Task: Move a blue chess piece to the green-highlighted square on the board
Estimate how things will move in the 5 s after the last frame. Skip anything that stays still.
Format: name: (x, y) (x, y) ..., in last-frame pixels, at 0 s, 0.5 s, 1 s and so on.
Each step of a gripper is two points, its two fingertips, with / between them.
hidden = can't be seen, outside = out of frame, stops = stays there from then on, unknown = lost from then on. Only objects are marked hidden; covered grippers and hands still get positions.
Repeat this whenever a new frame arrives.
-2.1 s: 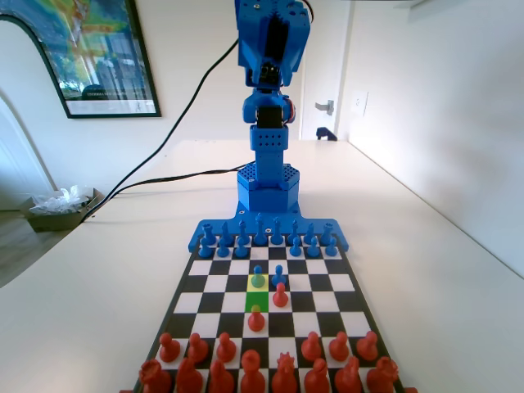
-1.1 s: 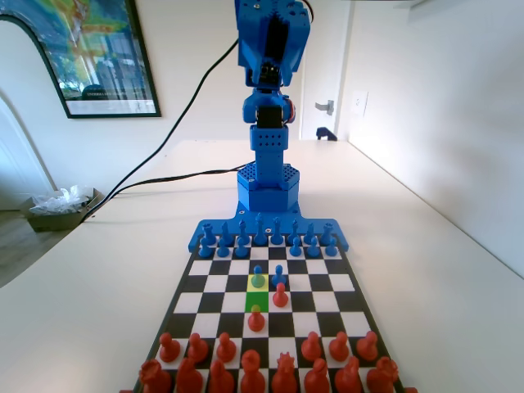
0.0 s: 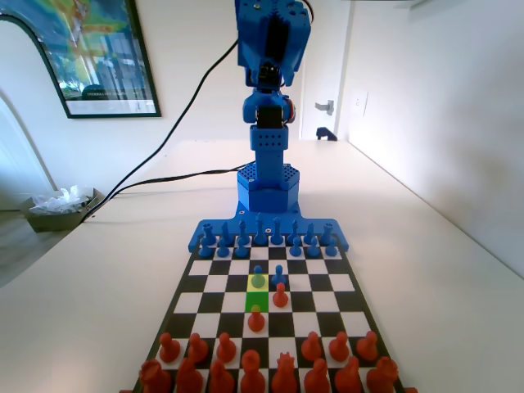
gripper: (264, 97)/(283, 99) (264, 95)/(265, 95) (273, 81)/(273, 81) (265, 110)/(265, 110) (251, 185)/(251, 185) (235, 236)/(236, 236) (245, 259)/(245, 259) (247, 276)/(248, 278) (250, 284)/(255, 291) (249, 290)/(253, 297) (248, 292)/(250, 295)

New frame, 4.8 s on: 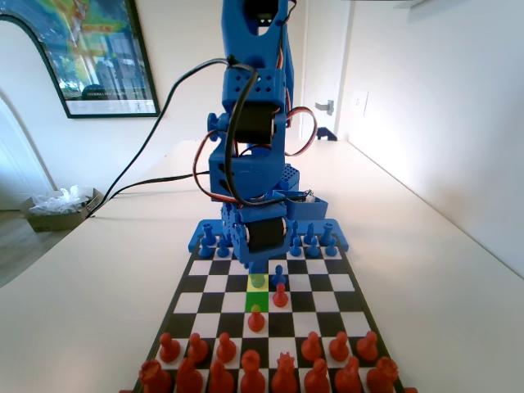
blue pawn: (258, 278) (255, 281) (254, 284) (257, 289) (260, 294) stops
gripper: (248, 292)/(250, 296) (247, 295)/(248, 298) (250, 296)/(251, 297) (244, 298)/(245, 300) (259, 306)/(260, 308) (259, 305)/(263, 310) (255, 307)/(263, 318) (261, 258)/(262, 258) (276, 147)/(277, 147) (266, 103)/(266, 103) (267, 97)/(267, 98)

